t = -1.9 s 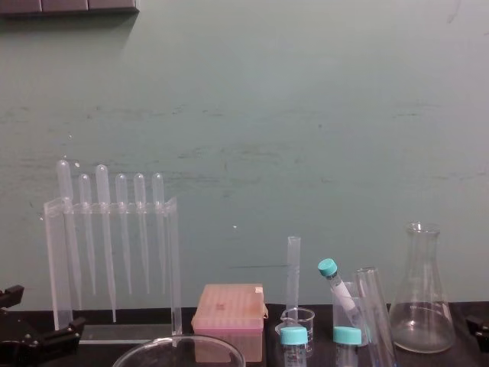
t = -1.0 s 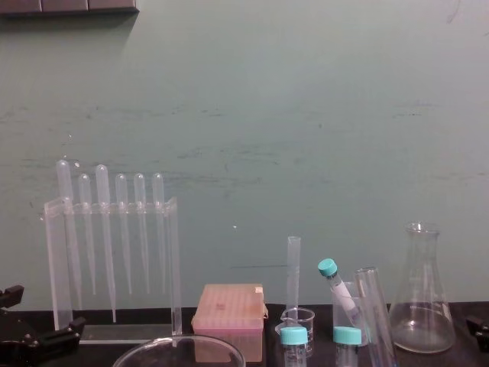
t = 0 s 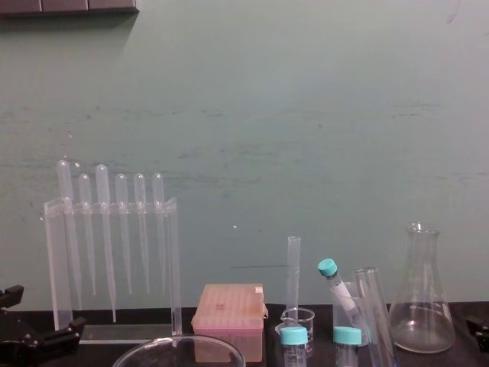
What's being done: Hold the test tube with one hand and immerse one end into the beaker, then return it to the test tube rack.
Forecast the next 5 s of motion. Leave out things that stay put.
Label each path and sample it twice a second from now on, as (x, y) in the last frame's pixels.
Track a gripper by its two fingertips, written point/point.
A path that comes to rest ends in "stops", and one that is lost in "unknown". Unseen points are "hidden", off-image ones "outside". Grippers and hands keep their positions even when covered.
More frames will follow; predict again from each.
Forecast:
right black gripper: (471, 323)/(487, 306) (455, 262)/(486, 241) (439, 200)/(484, 177) (409, 163)/(460, 139) (356, 163)/(405, 142) (328, 194)/(377, 176) (316, 247)/(366, 232) (306, 292)/(358, 279) (308, 307)/(360, 294) (314, 308)/(355, 297) (322, 306)/(350, 298)

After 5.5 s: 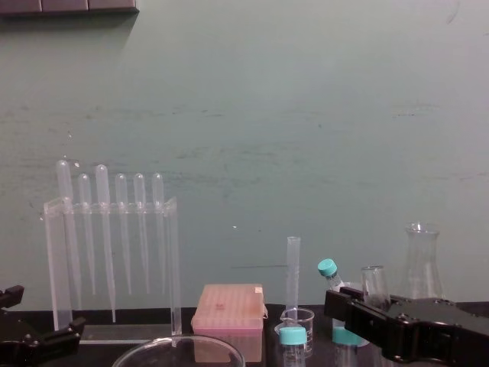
glass test tube: (380, 320) (381, 319) (392, 303) (400, 272) (397, 257) (393, 255) (393, 255) (393, 255) (381, 241) (302, 179) (221, 187)
right black gripper: (329, 304)/(344, 298) (331, 302)/(346, 297) (341, 260)/(355, 258) (350, 200)/(364, 198) (348, 172)/(362, 171) (344, 171)/(358, 170) (345, 171)/(359, 170) (345, 171)/(359, 170) (334, 155)/(348, 154) (258, 92)/(271, 93) (174, 99)/(187, 99)

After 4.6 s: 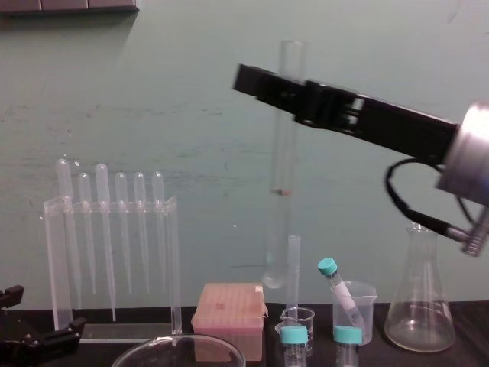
glass test tube: (283, 164) (206, 193) (162, 242) (140, 279) (143, 296) (150, 307) stops
right black gripper: (240, 77)/(253, 78) (158, 104)/(170, 104) (109, 156)/(122, 155) (83, 219)/(97, 216) (85, 259)/(99, 255) (93, 282)/(107, 278) stops

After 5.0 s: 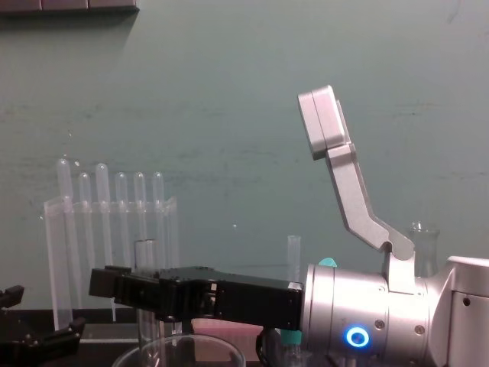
glass test tube: (149, 307) (149, 307) (149, 307) (149, 307) (149, 307) (149, 307) (149, 307) (149, 307) (149, 307) (149, 307) (159, 289)
right black gripper: (94, 282)/(108, 278) (94, 282)/(108, 278) (94, 282)/(108, 278) (94, 282)/(108, 278) (94, 282)/(108, 278) (94, 282)/(108, 278) (94, 282)/(108, 278) (94, 282)/(108, 278) (94, 282)/(108, 278) (94, 282)/(108, 278) (102, 246)/(116, 241)

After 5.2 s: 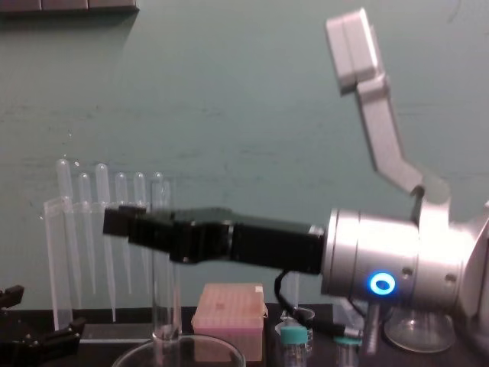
glass test tube: (165, 277) (210, 201) (297, 222) (359, 242) (383, 259) (390, 266) (404, 270) (419, 274) (414, 290) (409, 305) (404, 318)
right black gripper: (108, 222)/(122, 217) (144, 123)/(158, 117) (234, 140)/(248, 133) (294, 165)/(309, 158) (321, 192)/(335, 185) (330, 204)/(344, 198) (344, 211)/(358, 205) (360, 218)/(374, 213) (357, 249)/(370, 244) (354, 280)/(367, 275) (352, 305)/(365, 299)

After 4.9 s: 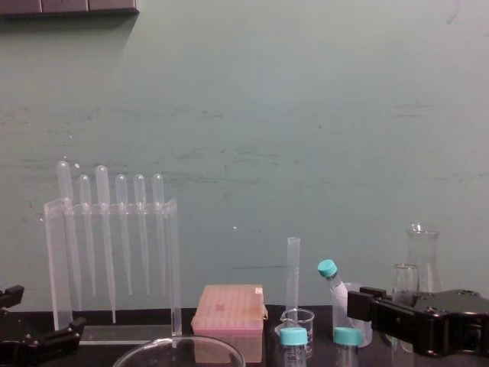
right black gripper: (352, 305)/(364, 300) (349, 304)/(365, 297) (336, 304)/(373, 289) (331, 270)/(381, 249) (370, 160)/(425, 136) (436, 188)/(487, 172) (449, 264)/(487, 256) (398, 292)/(439, 288) (380, 298)/(420, 294) stops

